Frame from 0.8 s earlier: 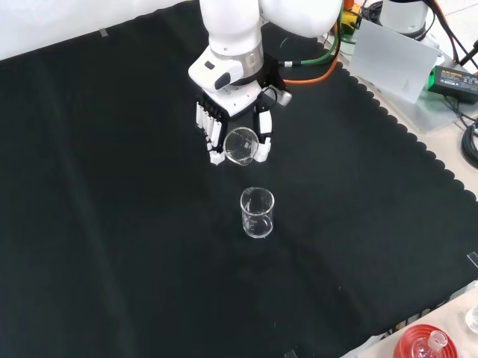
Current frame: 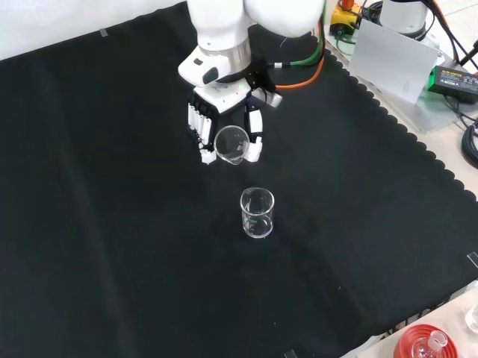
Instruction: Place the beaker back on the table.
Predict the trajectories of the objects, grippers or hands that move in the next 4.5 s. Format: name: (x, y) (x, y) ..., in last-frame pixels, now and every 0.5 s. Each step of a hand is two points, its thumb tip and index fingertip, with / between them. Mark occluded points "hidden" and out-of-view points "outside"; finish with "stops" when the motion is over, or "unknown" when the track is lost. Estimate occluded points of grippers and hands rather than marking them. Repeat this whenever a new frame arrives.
clear glass beaker: (232, 146) (225, 151) (218, 157) (211, 162) (208, 171) (206, 178) (205, 178) (204, 178) stops
white and black robot hand: (249, 159)/(210, 161) (243, 165)/(204, 166) (237, 171)/(198, 172) (230, 177)/(193, 177) (227, 185)/(190, 185) (225, 192)/(188, 192) (224, 191)/(188, 191) (224, 190)/(188, 190) (219, 189)/(184, 192) (219, 187)/(178, 190)

